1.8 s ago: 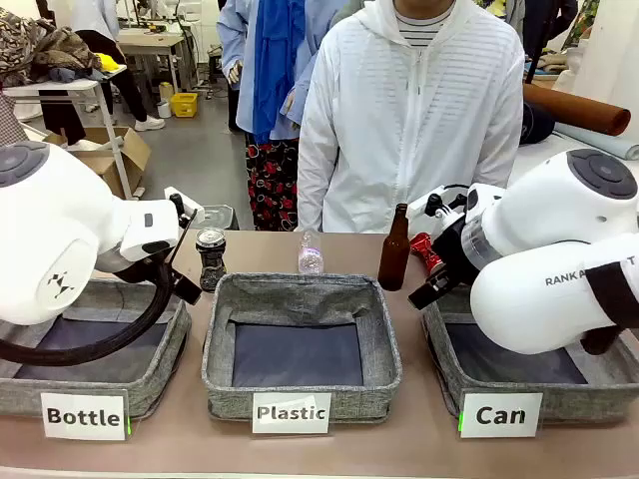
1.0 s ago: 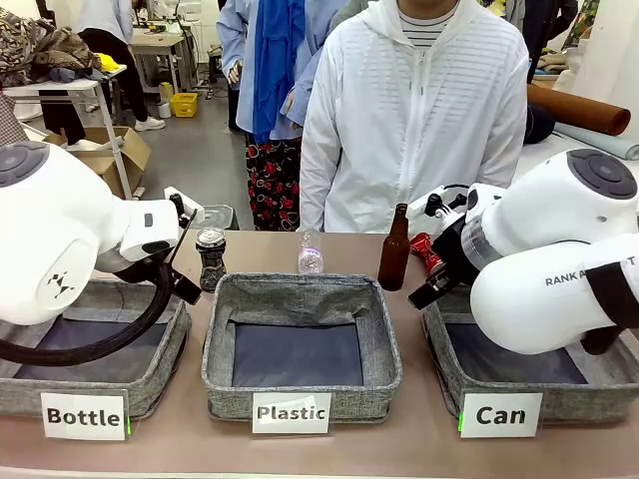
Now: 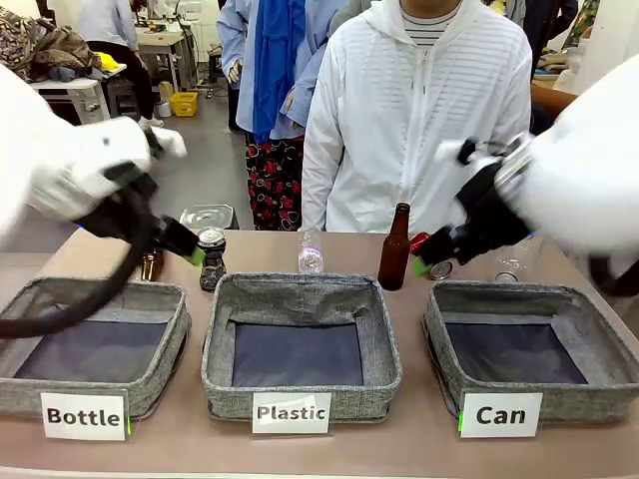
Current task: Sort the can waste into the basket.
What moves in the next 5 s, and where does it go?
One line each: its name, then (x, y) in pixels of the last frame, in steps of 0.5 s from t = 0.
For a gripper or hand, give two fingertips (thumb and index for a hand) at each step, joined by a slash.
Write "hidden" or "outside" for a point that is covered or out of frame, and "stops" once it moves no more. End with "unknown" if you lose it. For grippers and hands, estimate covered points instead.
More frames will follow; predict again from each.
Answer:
brown glass bottle: (394, 251) (394, 251) (394, 251) (394, 251) (374, 225) (285, 211) (149, 263) (125, 340) (136, 345) stops
hand on the left: outside outside outside (393, 212)/(379, 227) (382, 210)/(368, 220) (301, 219)/(275, 220) (176, 271)/(127, 271) (177, 272)/(138, 285) (261, 179)/(253, 195) (334, 163)/(338, 183) outside
robot's left gripper: (199, 260)/(157, 247) (10, 186)/(14, 210) outside outside outside (58, 202)/(45, 221) outside outside outside (46, 204)/(29, 209) (118, 228)/(102, 220)
robot's right gripper: (458, 261)/(418, 267) (629, 218)/(623, 175) outside outside outside stops

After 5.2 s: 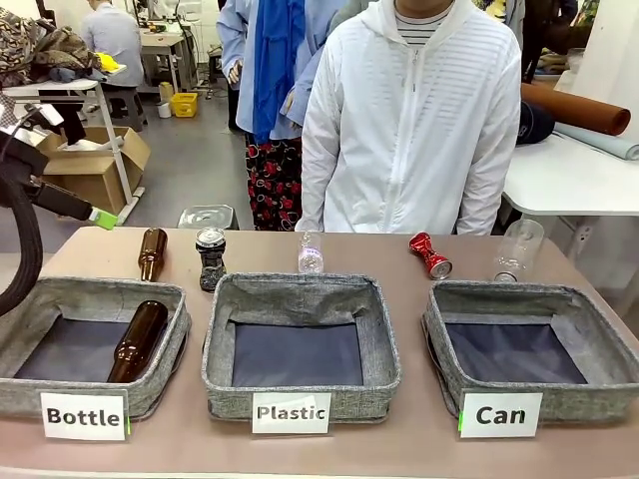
small plastic bottle with pink label: (310, 256) (310, 256) (310, 256) (311, 245) (320, 220) (323, 275) (325, 329) (317, 352) (303, 354) stops
hand on the left: outside (336, 234)/(319, 244) (332, 249)/(303, 259) (325, 251)/(299, 260) (340, 213)/(313, 231) (350, 238)/(317, 261) (359, 264)/(322, 291) (357, 257)/(330, 279) (349, 228)/(340, 239) (351, 223)/(346, 232) (353, 223)/(349, 233)
robot's left gripper: (113, 226)/(98, 217) (127, 229)/(128, 205) (141, 256)/(159, 225) (169, 248)/(180, 230) (170, 262)/(181, 245) (49, 207)/(76, 185) (143, 245)/(158, 225) (181, 269)/(192, 252) (195, 272)/(200, 253) (214, 272)/(216, 251) (227, 270)/(227, 267)

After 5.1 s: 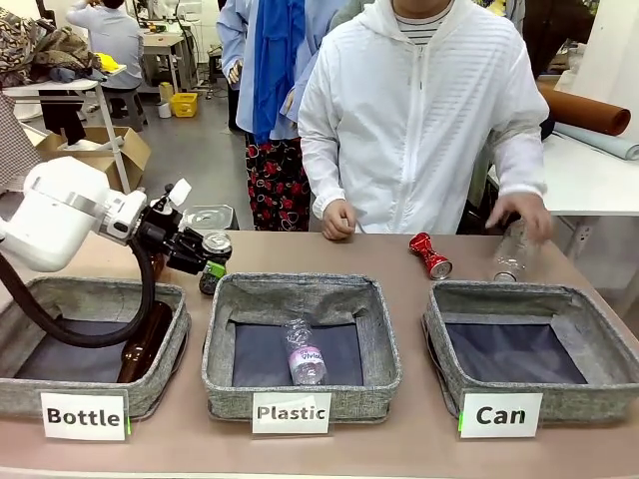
large clear plastic bottle: (517, 252) (488, 226) (391, 199) (341, 230) (301, 281) (261, 331) (254, 343) stops
crushed black can: (215, 262) (207, 253) (127, 250) (71, 253) (54, 249) (36, 245) (99, 239) (301, 210) (442, 243) (518, 280) (530, 319)
hand on the left: (353, 224)/(349, 233) (360, 214)/(357, 224) (367, 186)/(369, 215) (340, 208)/(334, 241) (308, 248)/(282, 276) (276, 288)/(229, 311) (270, 250)/(238, 270) outside outside (333, 218)/(326, 227) (245, 234)/(227, 239)
hand on the right: (487, 226)/(533, 241) (473, 211)/(512, 231) (407, 179)/(418, 203) outside outside outside outside outside outside (402, 212)/(391, 226) (403, 216)/(398, 231)
robot's left gripper: (225, 271)/(227, 265) (219, 259)/(222, 251) (134, 252)/(145, 240) (114, 262)/(127, 250) (140, 244)/(153, 231) (58, 255)/(74, 240) (37, 269)/(53, 251) (285, 234)/(294, 216) (510, 260)/(515, 242) (529, 301)/(534, 280) (528, 302)/(537, 270)

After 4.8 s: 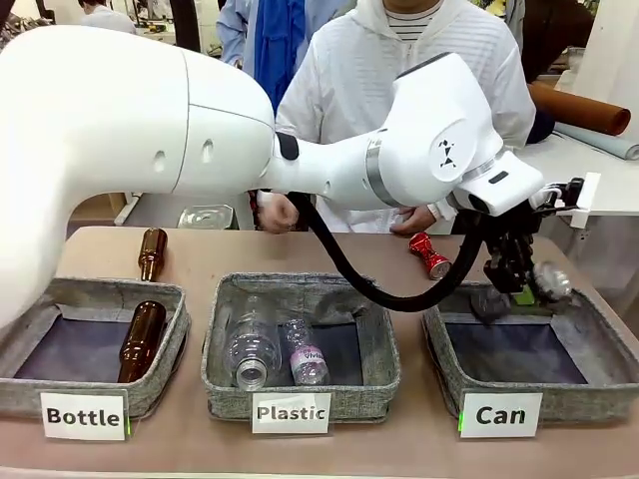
crushed black can: (519, 292) (546, 359) (528, 354) (535, 356) stops
brown glass bottle: (152, 256) (151, 256) (148, 237) (112, 200) (89, 287) (84, 336) (91, 346) stops
hand on the left: (297, 214)/(291, 225) (168, 263)/(131, 259) (166, 245)/(131, 241) (132, 209)/(94, 202) (113, 295)/(64, 287) (101, 308)/(56, 308) (129, 241)/(101, 251) (199, 200)/(187, 209) outside outside outside
hand on the right: (399, 212)/(391, 230) (408, 224)/(407, 233) outside outside outside outside outside outside outside outside outside
robot's left gripper: (528, 305)/(537, 272) (524, 301)/(535, 260) (513, 303)/(525, 264) (445, 269)/(458, 232) (423, 271)/(436, 232) (422, 273)/(436, 234) (410, 274)/(425, 235) (261, 192)/(278, 170) (21, 205)/(55, 226) outside outside
robot's right gripper: outside outside outside outside outside outside outside (614, 266)/(617, 237) (485, 228)/(499, 182) (524, 220)/(527, 179) (510, 219)/(516, 176)

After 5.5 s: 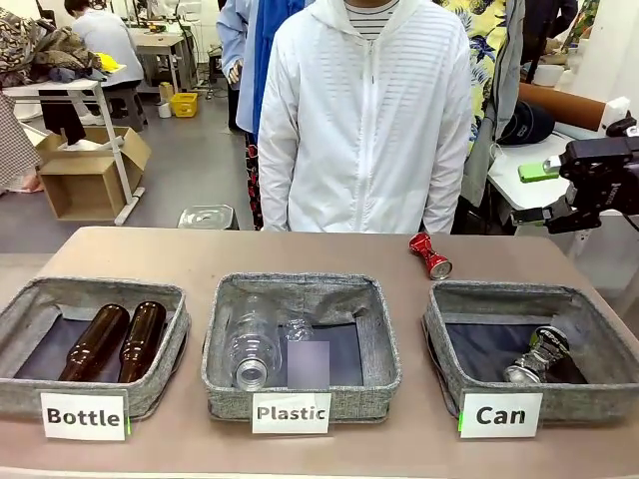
crushed red can: (430, 256) (430, 256) (430, 256) (430, 256) (430, 256) (430, 256) (430, 256) (432, 256) (438, 252) (451, 241) (468, 239)
robot's right gripper: (510, 219)/(517, 176) (482, 209)/(448, 195) (510, 213)/(467, 216) (498, 219)/(457, 227) (461, 238)/(427, 246) (448, 257)/(415, 263) (444, 261)/(413, 267) (437, 264)/(417, 268) (432, 265)/(424, 267) (437, 249)/(429, 251) (477, 263)/(476, 269)

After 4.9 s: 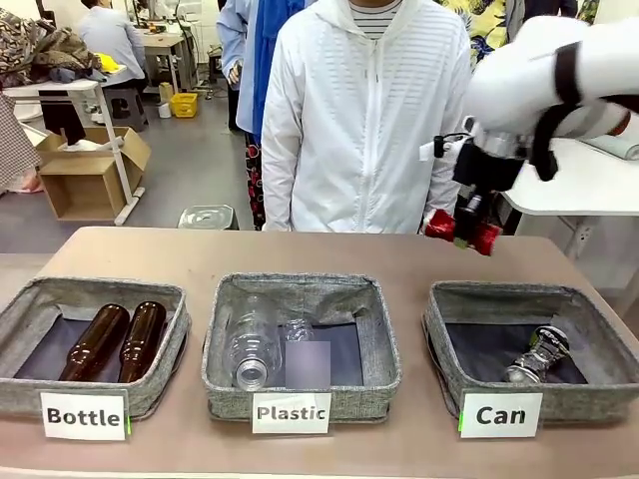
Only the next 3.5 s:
crushed black can: (537, 357) (537, 357) (540, 359) (547, 362) (552, 364) stops
crushed red can: (461, 232) (496, 268) (515, 301) (512, 326) (513, 350) stops
robot's right gripper: (465, 250)/(461, 255) (509, 304)/(514, 312) (502, 282)/(521, 311) (501, 284)/(518, 310) (493, 279)/(496, 297) (496, 247)/(499, 223) (495, 244)/(499, 214) (496, 246)/(499, 217)

